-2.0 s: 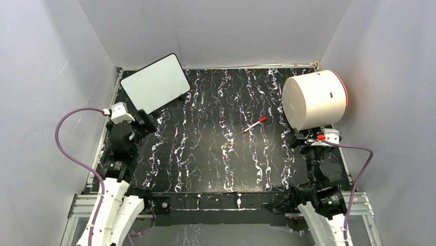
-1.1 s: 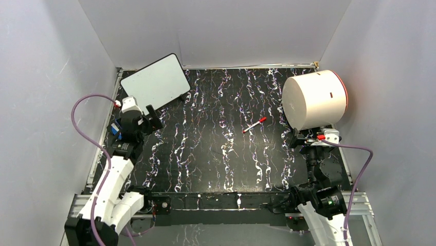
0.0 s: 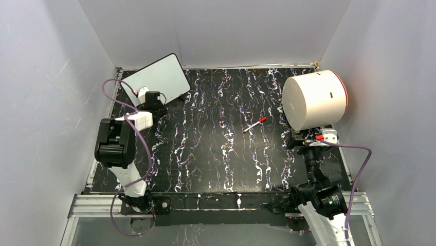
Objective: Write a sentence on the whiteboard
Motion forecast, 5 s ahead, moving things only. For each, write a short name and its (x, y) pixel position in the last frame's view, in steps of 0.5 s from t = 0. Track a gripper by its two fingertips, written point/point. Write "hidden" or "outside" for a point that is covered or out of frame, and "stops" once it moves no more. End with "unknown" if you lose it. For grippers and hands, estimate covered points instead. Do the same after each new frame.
whiteboard: (155, 84) (155, 84) (170, 92) (185, 100) (196, 109) (200, 112) (205, 117) (209, 122) stops
robot's left gripper: (151, 116)/(160, 111) (154, 113)/(156, 112) (165, 118)/(167, 117) (179, 129)/(180, 128) (187, 137)/(189, 136) (192, 142)/(194, 141) (196, 147)/(198, 147) (203, 154)/(208, 152) (203, 155)/(218, 152) (179, 124)/(199, 124) (148, 118)/(169, 116)
robot's right gripper: (291, 128)/(315, 128) (291, 128)/(314, 128) (289, 128)/(313, 127) (288, 129)/(311, 127) (275, 125)/(296, 123) (263, 130)/(281, 130) (261, 126)/(279, 130) (255, 126)/(273, 130) (253, 123)/(269, 127) (251, 121)/(264, 125) (258, 125)/(262, 126)

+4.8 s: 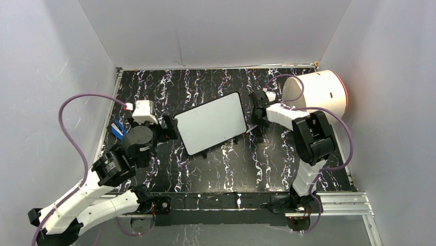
white marker pen: (258, 125) (260, 132) (262, 133) (263, 140) (260, 143) (246, 142) (232, 143) (228, 142) (225, 141) (222, 139) (220, 137)
red marker cap: hidden hidden hidden hidden hidden (240, 131) (224, 132) (221, 132) (218, 131) (213, 129) (209, 128)
robot's left gripper: (155, 119)/(176, 118) (148, 118)/(169, 115) (151, 115)/(170, 113) (155, 116)/(173, 114) (175, 119)/(188, 120) (200, 131)/(210, 133) (213, 135)/(222, 135) (219, 130)/(224, 130) (221, 130)/(224, 130) (218, 130)/(219, 130) (213, 129)/(214, 129)
robot's right gripper: (255, 123)/(263, 125) (259, 129)/(263, 130) (258, 135)/(263, 135) (260, 138)/(262, 138) (260, 145)/(262, 145) (245, 146)/(247, 145) (231, 143)/(232, 142) (226, 145)/(227, 144) (224, 142)/(225, 141) (223, 140)/(224, 139) (222, 140)/(226, 135)

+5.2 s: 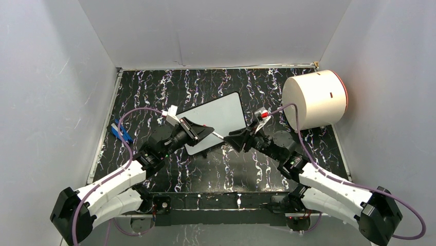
white marker pen: (219, 136) (219, 133) (218, 132) (218, 131) (217, 131) (217, 131) (218, 133) (220, 137) (222, 142) (226, 141) (231, 141)
red marker cap: (207, 128) (206, 127) (205, 126) (205, 126) (205, 126) (205, 126) (206, 127) (202, 127) (191, 117) hidden hidden
robot's left gripper: (213, 129)/(213, 128) (213, 128)/(213, 127) (212, 125)/(212, 124) (212, 126)/(213, 125) (213, 126)/(213, 125) (213, 126)/(213, 125) (213, 125)/(213, 125) (209, 128)/(209, 127) (198, 116)/(198, 116) (179, 100)/(181, 99) (160, 107)/(162, 106)
robot's right gripper: (224, 136)/(229, 132) (223, 134)/(226, 130) (221, 134)/(223, 131) (220, 134)/(222, 131) (219, 133)/(221, 131) (220, 132)/(221, 131) (220, 132)/(220, 131) (222, 137)/(222, 137) (223, 142)/(224, 141) (227, 142)/(228, 141) (231, 141)/(232, 140)

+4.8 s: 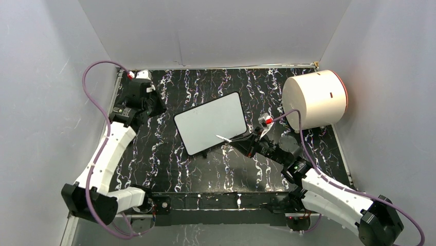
white marker pen: (230, 141) (233, 141) (233, 141) (233, 141) (231, 140) (229, 140) (227, 140) (223, 143) (222, 144) (221, 144) (217, 142)
robot's left gripper: (163, 106)/(165, 105) (158, 116)/(159, 115) (159, 130)/(161, 130) (158, 131)/(162, 130) (153, 126)/(160, 123) (157, 107)/(166, 104) (171, 107)/(178, 106) (181, 112)/(185, 112) (189, 116)/(190, 116) (192, 118)/(192, 118) (194, 119)/(194, 120)
robot's right gripper: (230, 141)/(231, 140) (232, 140)/(233, 139) (232, 140)/(234, 139) (232, 140)/(234, 139) (232, 140)/(233, 138) (231, 132)/(232, 131) (225, 139)/(226, 138) (220, 144)/(221, 142) (219, 144)/(220, 143) (219, 145)/(220, 143) (214, 141)/(215, 140)

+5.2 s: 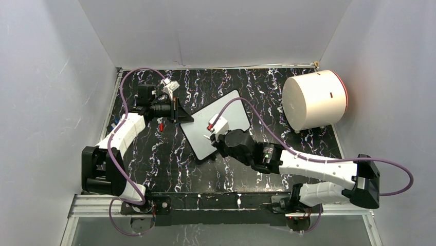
robot's right gripper: (212, 141)/(214, 139) (206, 139)/(207, 137) (200, 137)/(201, 135) (195, 135)/(196, 134) (194, 135)/(196, 133) (193, 134)/(195, 132) (192, 134)/(194, 132) (192, 135)/(193, 133) (195, 139)/(197, 137) (197, 143)/(198, 141) (195, 138)/(197, 136)

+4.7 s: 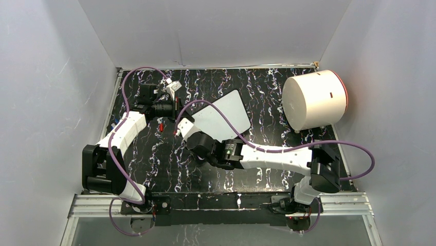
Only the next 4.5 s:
robot's right gripper: (197, 142)/(198, 141) (194, 136)/(195, 134) (193, 135)/(194, 133) (192, 136)/(194, 134) (193, 134)/(194, 133) (194, 132)/(196, 130) (197, 133)/(198, 131) (196, 135)/(198, 134) stops

